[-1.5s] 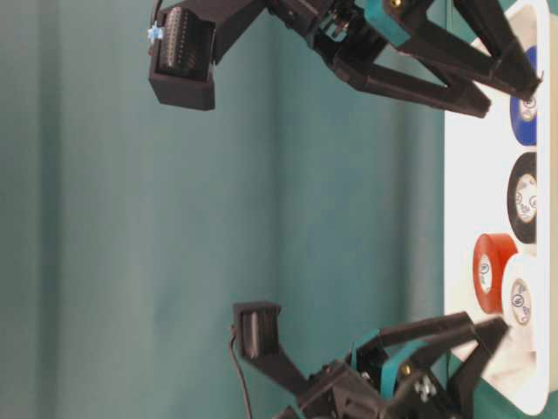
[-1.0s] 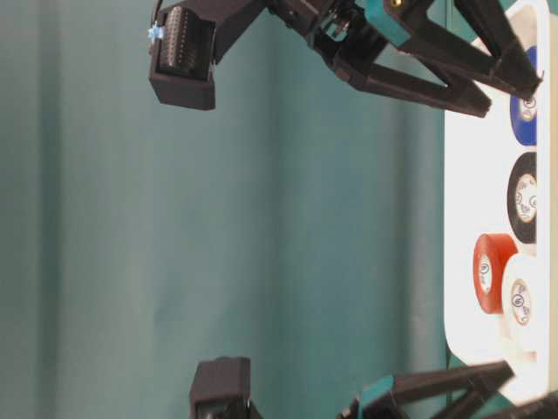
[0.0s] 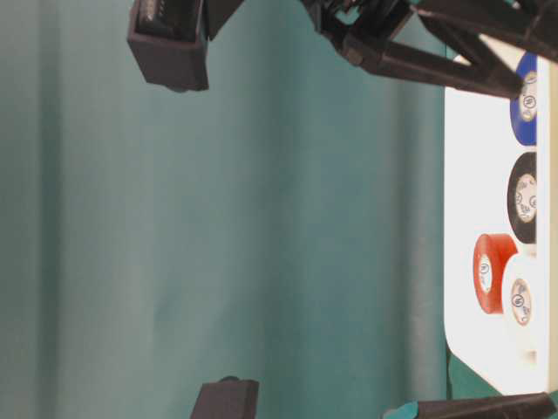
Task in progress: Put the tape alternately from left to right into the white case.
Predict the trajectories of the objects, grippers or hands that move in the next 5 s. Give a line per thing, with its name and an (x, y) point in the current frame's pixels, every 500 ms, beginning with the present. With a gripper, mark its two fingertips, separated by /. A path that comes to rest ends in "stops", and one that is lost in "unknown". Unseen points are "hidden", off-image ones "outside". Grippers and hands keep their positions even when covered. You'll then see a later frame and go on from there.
yellow tape roll: hidden hidden hidden hidden hidden (534, 120) (525, 120) (512, 119) (483, 120) (439, 122) (444, 117)
right gripper: (520, 91)/(556, 61) (536, 92)/(556, 64) (552, 92)/(556, 67) (556, 105)/(556, 84) (556, 119)/(556, 107) (547, 123)/(556, 117) (532, 123)/(553, 117) (518, 122)/(546, 117) (490, 124)/(518, 119) (448, 129)/(469, 126) (452, 125)/(471, 124)

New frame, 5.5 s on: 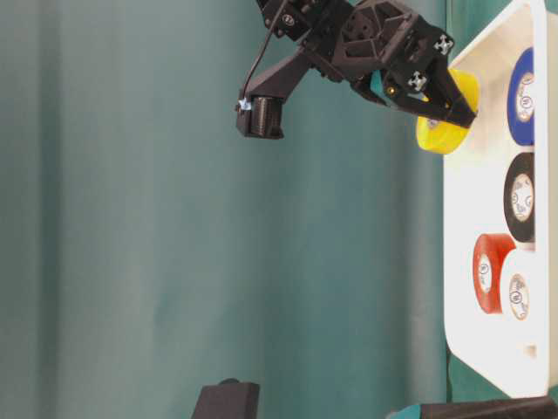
yellow tape roll: (448, 112) (464, 116) (497, 143) stops
right gripper: (455, 121)/(473, 121) (464, 115)/(482, 115) (472, 112)/(493, 113) (467, 114)/(496, 115) (464, 119)/(506, 118) (476, 119)/(521, 115) stops

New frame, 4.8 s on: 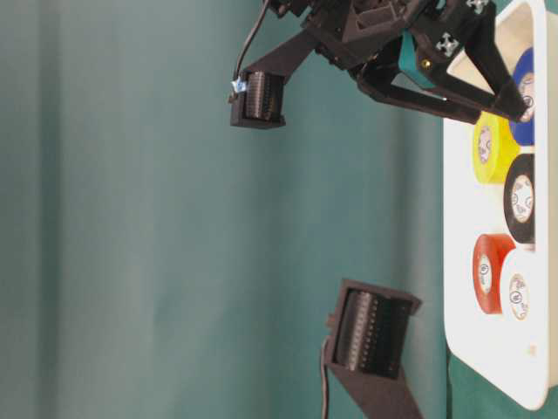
green tape roll: hidden hidden hidden hidden hidden (449, 257) (437, 213) (439, 195) (471, 195) (479, 196) (479, 196)
right gripper: (479, 119)/(524, 114) (479, 119)/(525, 115) (479, 122)/(525, 117) (477, 125)/(525, 119) (470, 128)/(520, 119) stops
left gripper: outside outside outside outside outside (427, 254)/(439, 256) (421, 214)/(431, 215) (423, 197)/(433, 197) (428, 195)/(443, 195) (425, 223)/(445, 221) (439, 245)/(474, 250)

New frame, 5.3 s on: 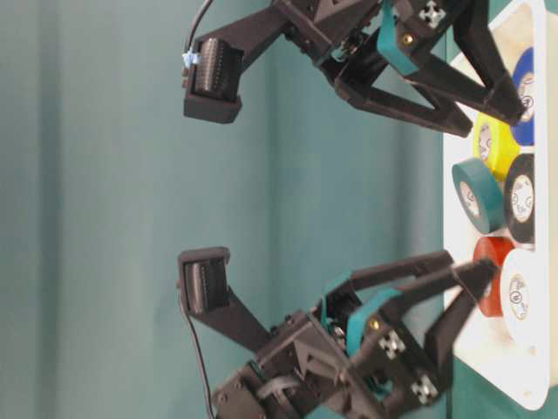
right gripper: (469, 131)/(521, 117) (490, 122)/(539, 100) (512, 113)/(556, 83) (514, 112)/(556, 82) (485, 100)/(536, 71) (437, 60)/(490, 36) (391, 9)/(439, 0) outside outside outside outside
left gripper: (450, 257)/(495, 266) (488, 276)/(526, 294) (525, 295)/(556, 323) (531, 299)/(556, 330) (507, 338)/(547, 378) outside outside outside outside outside outside

